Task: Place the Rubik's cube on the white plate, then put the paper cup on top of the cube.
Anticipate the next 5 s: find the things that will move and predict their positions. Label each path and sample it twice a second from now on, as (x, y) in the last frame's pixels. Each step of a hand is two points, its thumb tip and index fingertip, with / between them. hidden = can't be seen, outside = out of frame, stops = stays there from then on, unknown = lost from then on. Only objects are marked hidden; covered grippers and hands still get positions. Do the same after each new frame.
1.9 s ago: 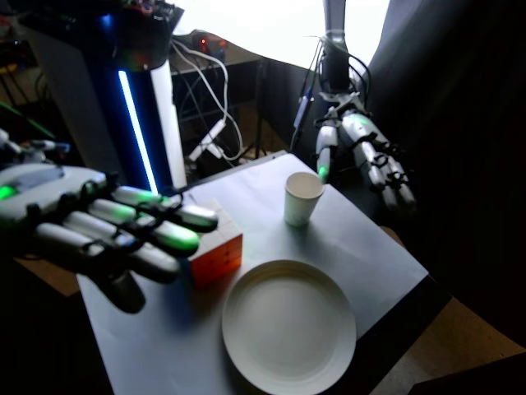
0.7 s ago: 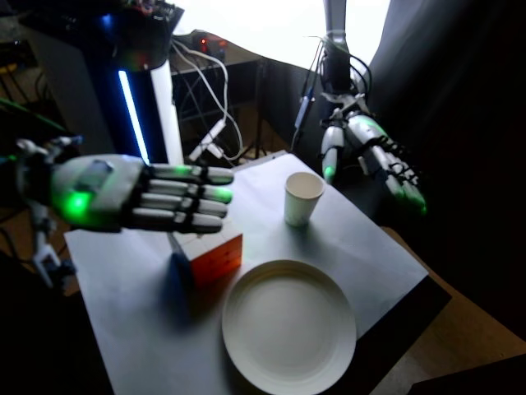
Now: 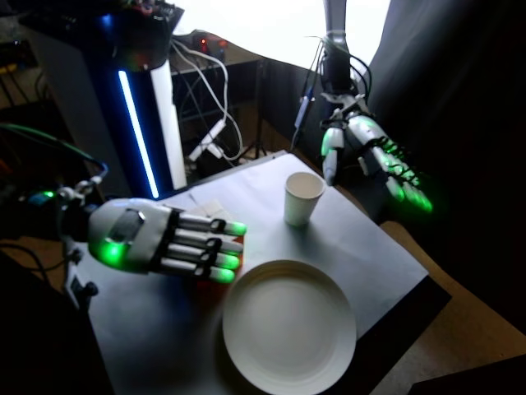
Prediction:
Rubik's cube: (206, 244) (208, 244) (195, 241) (235, 266) (259, 291) (267, 308) (267, 314) (267, 318) (269, 317) (270, 315) (283, 318)
left robot hand: (196, 221)/(246, 230) (194, 221)/(242, 235) (186, 211)/(227, 222) (224, 224)/(274, 249) (255, 239)/(302, 273) (266, 253)/(312, 290) (258, 263)/(313, 298) (252, 269)/(314, 304) (255, 263)/(316, 300) (258, 256)/(317, 297) (259, 251)/(318, 291)

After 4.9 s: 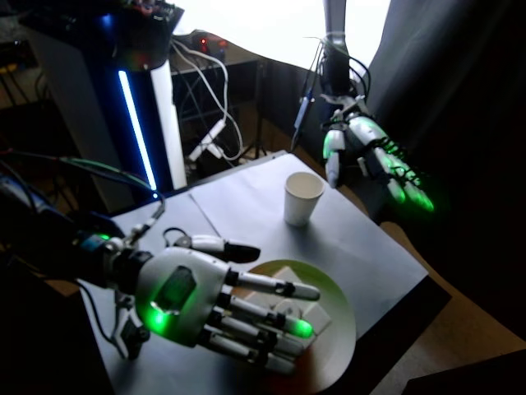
white paper cup: (303, 199) (303, 199) (303, 199) (303, 199) (303, 199) (303, 199) (302, 199) (305, 188) (324, 190) (322, 210) (320, 236)
left robot hand: (261, 253)/(320, 295) (252, 241)/(313, 274) (219, 217)/(260, 236) (155, 205)/(188, 217) (120, 206)/(153, 218) (121, 208)/(150, 222) (124, 210)/(152, 225) (125, 211)/(153, 225) (126, 213)/(154, 227) (130, 214)/(157, 229) (137, 215)/(160, 232)
right robot hand: (333, 187)/(403, 202) (333, 187)/(399, 200) (330, 183)/(398, 195) (312, 169)/(377, 182) (287, 160)/(345, 178) (278, 174)/(329, 198) (285, 178)/(314, 206) (294, 162)/(313, 191) (311, 161)/(335, 189) (311, 172)/(339, 213) (305, 195)/(341, 246)

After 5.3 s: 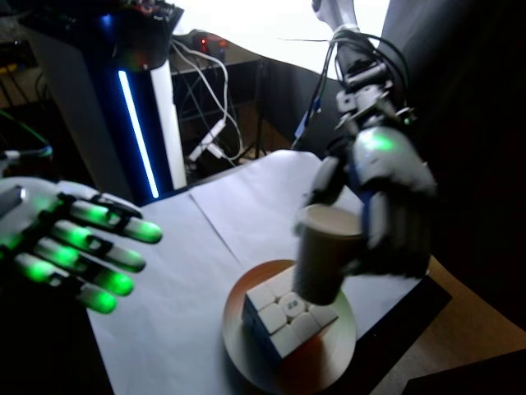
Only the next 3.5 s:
white paper cup: (325, 253) (317, 258) (312, 259) (303, 265) (306, 266) (313, 265) (317, 263) (317, 263)
right robot hand: (299, 220)/(345, 270) (298, 218)/(333, 272) (294, 219)/(326, 276) (284, 231)/(319, 296) (277, 246)/(325, 322) (273, 242)/(331, 314) (275, 210)/(350, 269) (284, 171)/(370, 207)

